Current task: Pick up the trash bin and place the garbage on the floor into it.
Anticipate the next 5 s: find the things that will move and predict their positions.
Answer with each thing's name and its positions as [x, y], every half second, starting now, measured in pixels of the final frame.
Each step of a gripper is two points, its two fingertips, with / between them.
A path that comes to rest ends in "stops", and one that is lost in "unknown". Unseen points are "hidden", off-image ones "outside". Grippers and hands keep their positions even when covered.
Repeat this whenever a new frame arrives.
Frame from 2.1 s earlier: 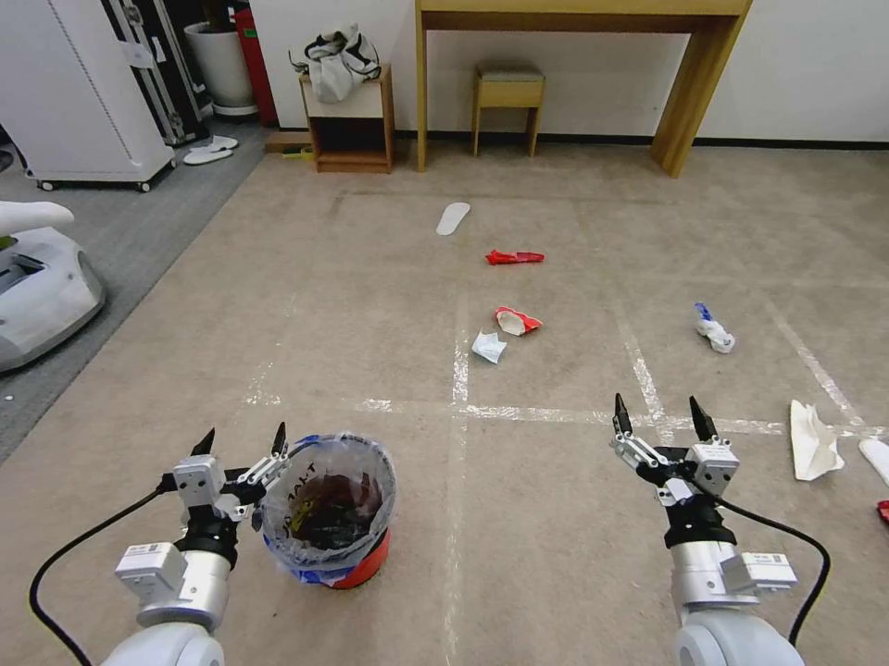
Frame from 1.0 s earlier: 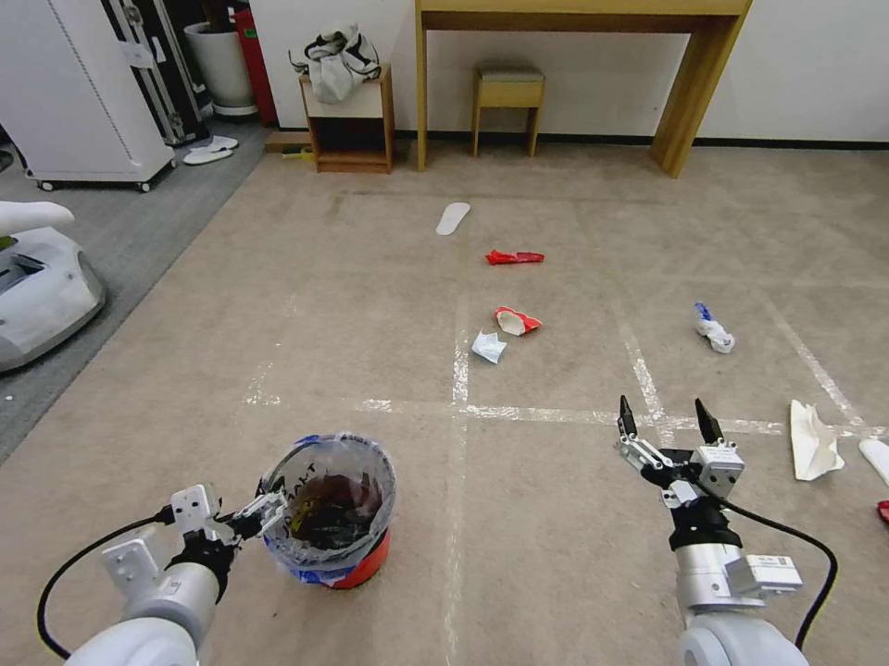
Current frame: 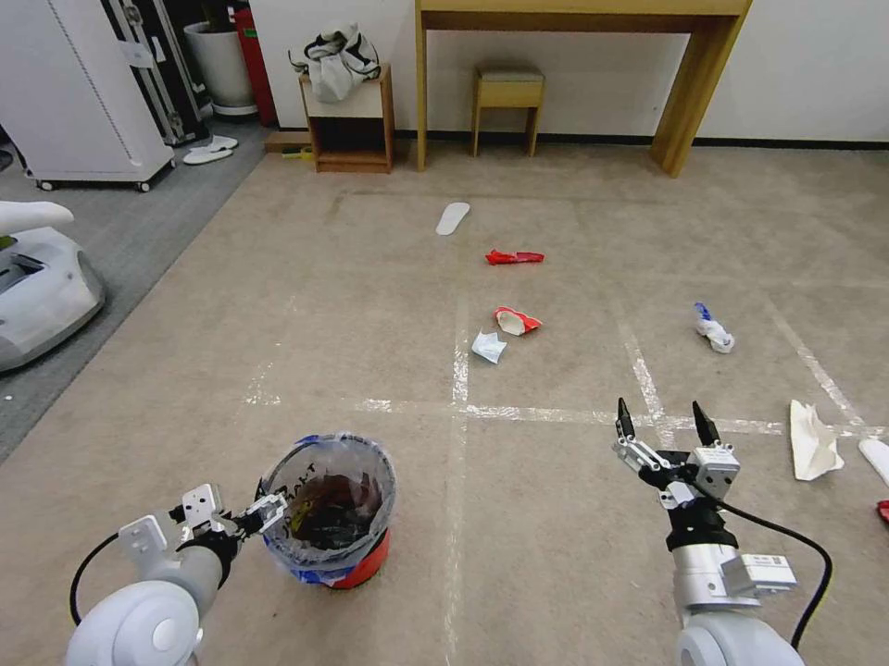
red trash bin with plastic liner: [328, 511] [328, 511] [327, 511] [325, 512] [325, 512] [325, 512] [334, 520] [329, 516] [320, 509] [314, 483] [310, 481]
robot's left gripper: [231, 517]/[288, 489] [227, 530]/[282, 502] [228, 546]/[283, 517] [236, 557]/[290, 528] [251, 552]/[304, 524] [272, 544]/[302, 528] [288, 537]/[288, 537] [284, 538]/[284, 538] [269, 520]/[269, 520] [263, 499]/[263, 499] [259, 497]/[259, 497]
robot's right gripper: [698, 406]/[624, 401] [692, 407]/[619, 401] [692, 406]/[619, 401] [691, 405]/[619, 399] [692, 403]/[619, 397] [692, 403]/[620, 397] [690, 402]/[618, 397] [690, 403]/[619, 397] [696, 396]/[624, 391] [698, 394]/[627, 388] [703, 392]/[633, 385]

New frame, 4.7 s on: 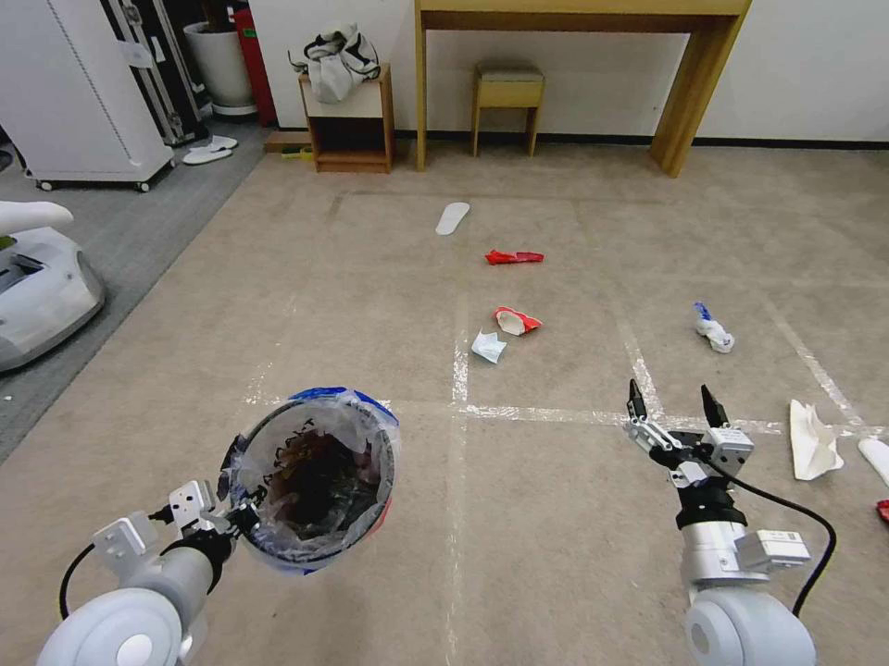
crushed red and white paper cup: [517, 322] [517, 322] [517, 322] [517, 323] [518, 332] [520, 339] [521, 349] [524, 365] [528, 384] [533, 404] [538, 426]
crumpled white paper: [489, 347] [489, 347] [489, 347] [488, 348] [489, 358] [490, 366] [491, 378] [493, 398] [496, 419] [500, 443] [505, 469]
robot's right gripper: [707, 390]/[636, 383] [700, 392]/[630, 386] [697, 394]/[627, 389] [696, 394]/[625, 390] [697, 395]/[626, 392] [695, 396]/[624, 393] stops

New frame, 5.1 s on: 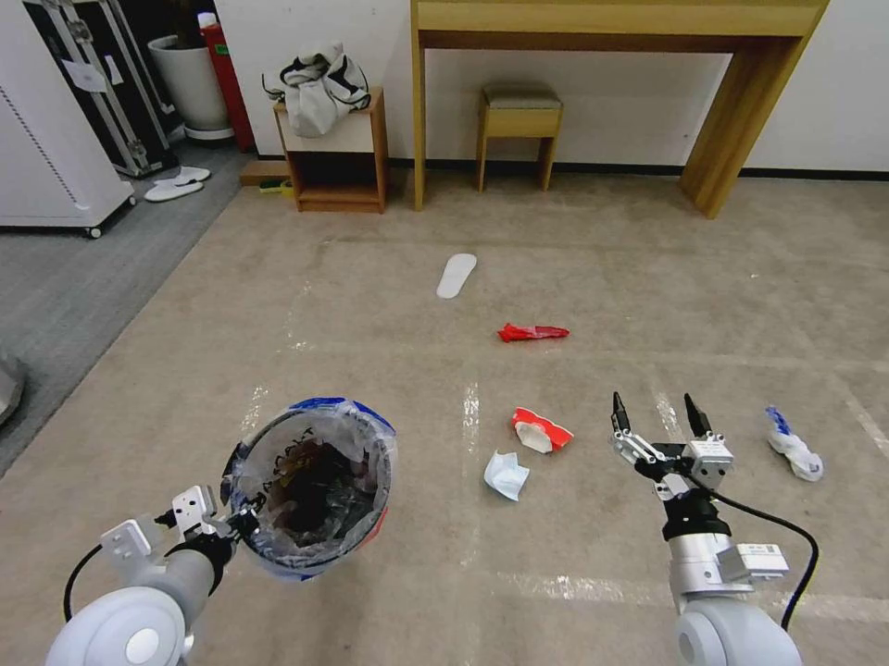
crushed red and white paper cup: [539, 432] [546, 455] [553, 484] [554, 490] stops
crumpled white paper: [506, 475] [510, 505] [515, 540] [517, 547] [518, 555] stops
robot's right gripper: [689, 399]/[619, 395] [689, 400]/[618, 397] [689, 401]/[618, 397] [685, 396]/[615, 395] [681, 384]/[612, 385] [622, 378]/[561, 391] [612, 462]/[556, 481] [599, 490]/[544, 506] [544, 502]/[495, 520] [545, 457]/[507, 487] [564, 443]/[539, 484]

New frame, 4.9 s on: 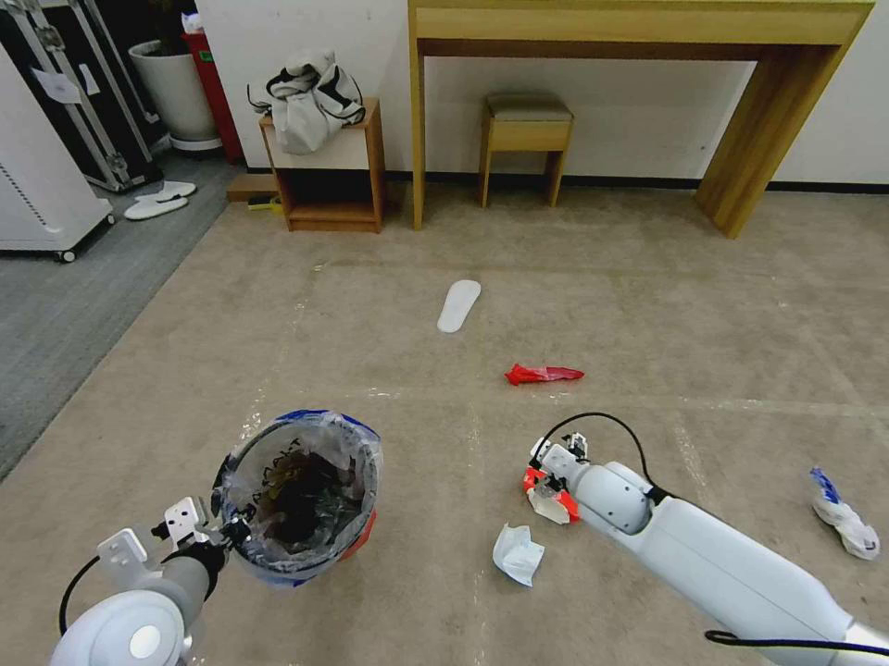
crushed red and white paper cup: [556, 497] [556, 497] [556, 497] [555, 497] [554, 497] [549, 487] [521, 446] [438, 376] [390, 408] [343, 440] [326, 438]
robot's right gripper: [564, 438]/[535, 475] [575, 453]/[558, 498] [583, 484]/[564, 528] [573, 490]/[553, 523] [550, 492]/[543, 504] [550, 501]/[550, 501] [526, 449]/[526, 449] [435, 368]/[435, 368] [368, 400]/[368, 400] [345, 440]/[345, 441] [335, 445]/[334, 445]

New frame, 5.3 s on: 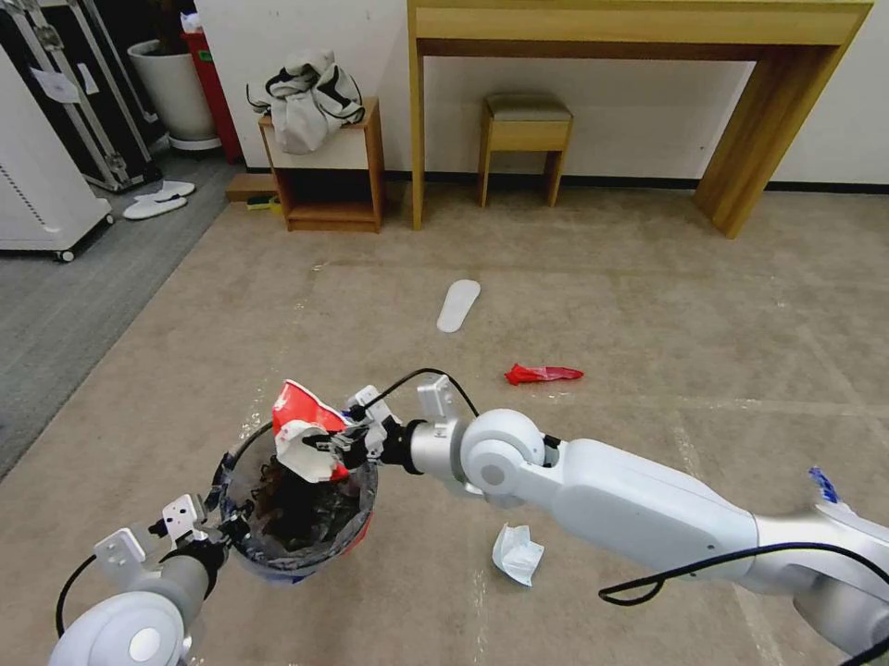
crushed red and white paper cup: [308, 433] [314, 436] [310, 460] [306, 484] [313, 496] [320, 508] stops
robot's right gripper: [311, 438]/[311, 438] [316, 439]/[316, 439] [310, 464]/[310, 464] [309, 482]/[309, 482] [308, 477]/[300, 486] [321, 440]/[288, 469] [419, 361]/[374, 383] [498, 430]/[467, 470] [514, 473]/[499, 526] [518, 479]/[506, 529] [563, 496]/[551, 548]

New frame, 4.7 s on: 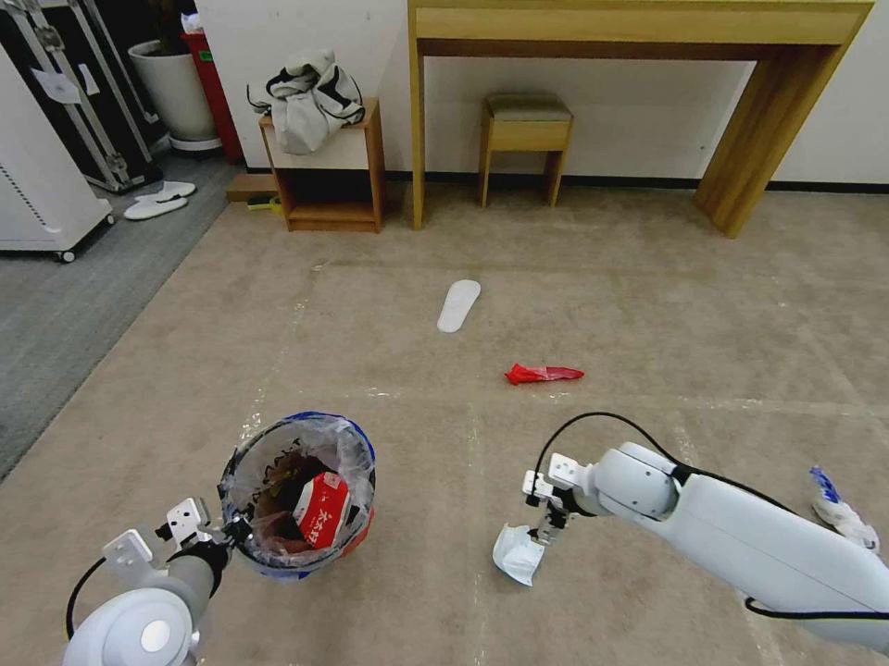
crumpled white paper: [518, 555] [518, 555] [518, 555] [518, 555] [518, 555] [518, 555] [518, 555] [518, 555] [515, 564] [511, 573] [510, 576]
robot's right gripper: [539, 480]/[527, 531] [567, 509]/[553, 560] [549, 519]/[533, 569] [541, 531]/[524, 580] [537, 542]/[520, 585] [533, 543]/[515, 586] [533, 539]/[515, 580] [526, 526]/[506, 565] [517, 526]/[496, 564] [505, 529]/[486, 564] [500, 547]/[492, 561]

